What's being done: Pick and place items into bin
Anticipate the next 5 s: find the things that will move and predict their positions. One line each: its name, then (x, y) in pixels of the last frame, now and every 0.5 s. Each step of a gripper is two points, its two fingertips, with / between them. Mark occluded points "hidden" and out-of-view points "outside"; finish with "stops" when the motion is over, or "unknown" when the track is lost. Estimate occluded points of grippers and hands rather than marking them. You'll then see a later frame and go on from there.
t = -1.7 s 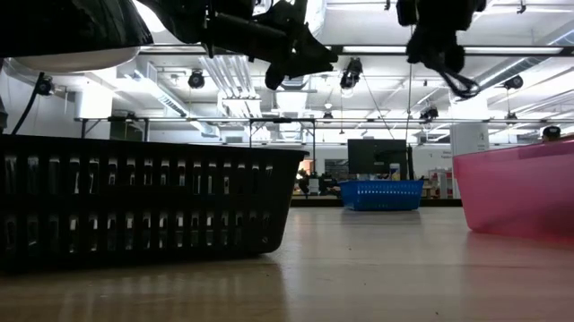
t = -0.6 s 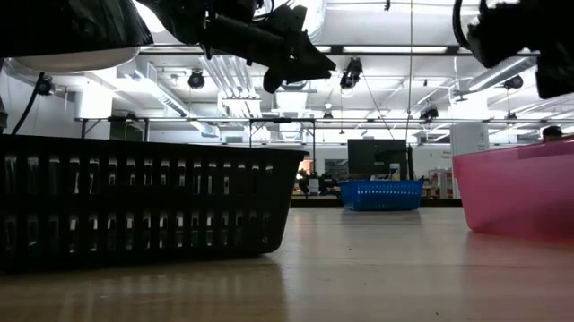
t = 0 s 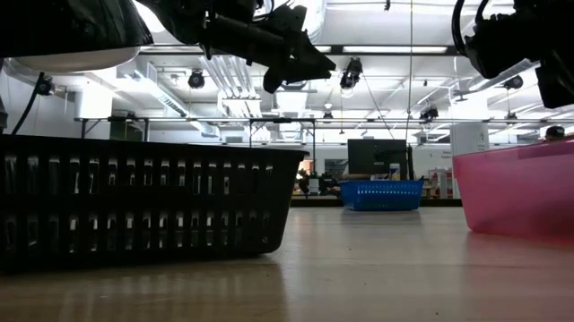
robot's left gripper: (327, 73)/(331, 68) (327, 74)/(331, 68) (330, 73)/(333, 67) (318, 100)/(321, 92) (318, 94)/(321, 83) (319, 100)/(330, 75) (329, 52)/(342, 21) (279, 96)/(304, 75) (257, 151)/(287, 136) (241, 173)/(274, 162) (237, 178)/(268, 167)
robot's right gripper: outside outside outside/(415, 27) outside/(368, 26) (364, 13)/(373, 32) (402, 24)/(410, 38) (409, 21)/(414, 35) (410, 33)/(414, 44) (408, 36)/(412, 47) stops

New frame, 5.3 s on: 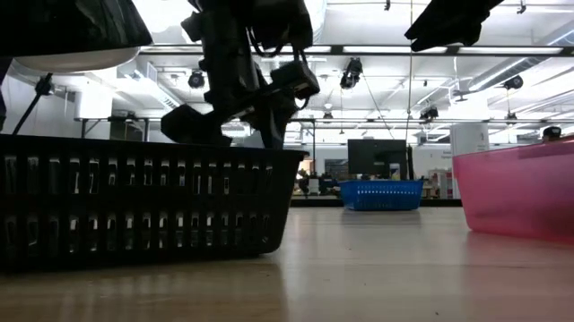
white charger block: hidden hidden hidden hidden hidden (248, 135) (249, 88) (243, 84) hidden hidden hidden
robot's left gripper: (232, 182)/(271, 169) (229, 200)/(274, 188) (219, 225)/(265, 216) (220, 226)/(250, 221) (224, 210)/(251, 203) (239, 150)/(263, 131) (241, 108)/(265, 79) (236, 107)/(257, 71) (217, 130)/(235, 96) (208, 172)/(224, 144) (208, 179)/(229, 145)

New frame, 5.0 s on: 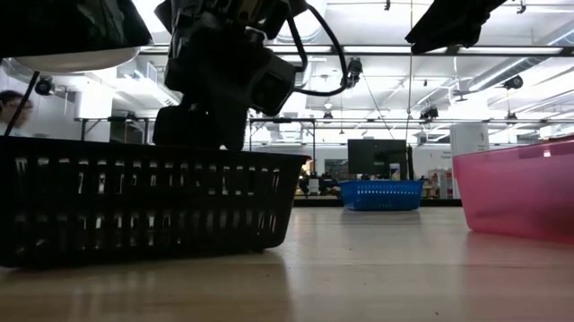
robot's left gripper: (208, 179)/(229, 145) (241, 155)/(265, 111) (307, 115)/(334, 64) (291, 140)/(327, 110) (191, 167)/(229, 160) (150, 181)/(188, 179) (87, 182)/(124, 186) (55, 166)/(90, 173) (42, 173)/(77, 181) (37, 184)/(71, 194) (26, 188)/(61, 198)

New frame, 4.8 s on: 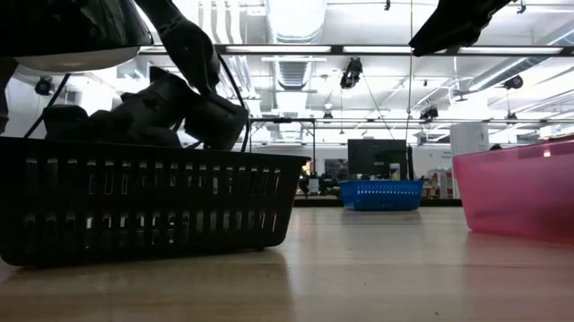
red charger cube: hidden hidden hidden hidden hidden hidden (100, 186) (190, 185) (284, 160) (324, 113) (310, 77)
robot's left gripper: (23, 184)/(57, 195) (31, 193)/(66, 203) (14, 197)/(50, 208) (20, 199)/(44, 206) (25, 192)/(48, 195) (44, 189)/(67, 191) (84, 186)/(108, 185) (186, 191)/(211, 182) (267, 169)/(289, 154) (321, 114)/(340, 92) (320, 84)/(341, 55)

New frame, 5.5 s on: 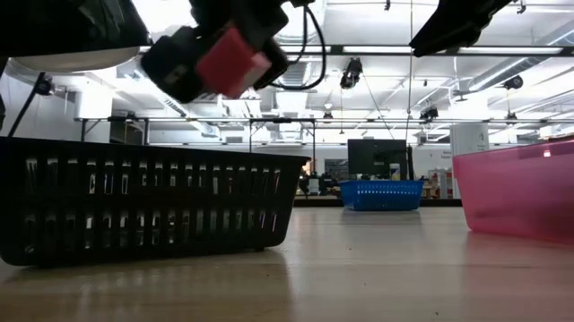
red charger cube: (232, 63) (190, 96) (133, 157) (76, 217) stops
robot's left gripper: (215, 72)/(245, 47) (171, 101)/(202, 80) (163, 107)/(206, 79) (288, 108)/(322, 68) outside outside outside (156, 40)/(156, 39) (148, 48)/(148, 47) (146, 42)/(146, 41) (146, 42)/(146, 42)
robot's right gripper: (411, 49)/(413, 56) (411, 50)/(414, 57) (411, 51)/(414, 57) (412, 51)/(414, 57) (412, 51)/(414, 57) (408, 16)/(407, 30) outside outside outside outside (440, 28)/(440, 28)

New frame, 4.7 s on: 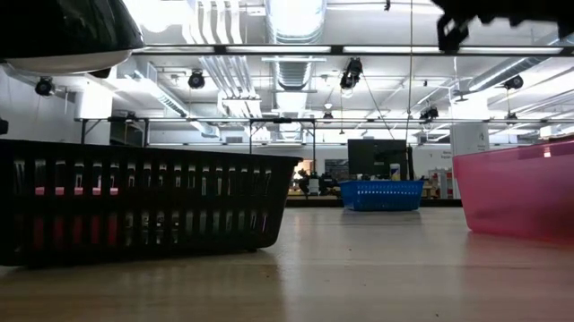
robot's left gripper: (147, 43)/(146, 43) (146, 50)/(145, 50) (144, 84)/(143, 83) (144, 88)/(144, 88) stops
robot's right gripper: outside (454, 26)/(454, 26) (450, 74)/(450, 74) (458, 57)/(458, 57) (455, 64)/(455, 64) (453, 82)/(453, 82) stops

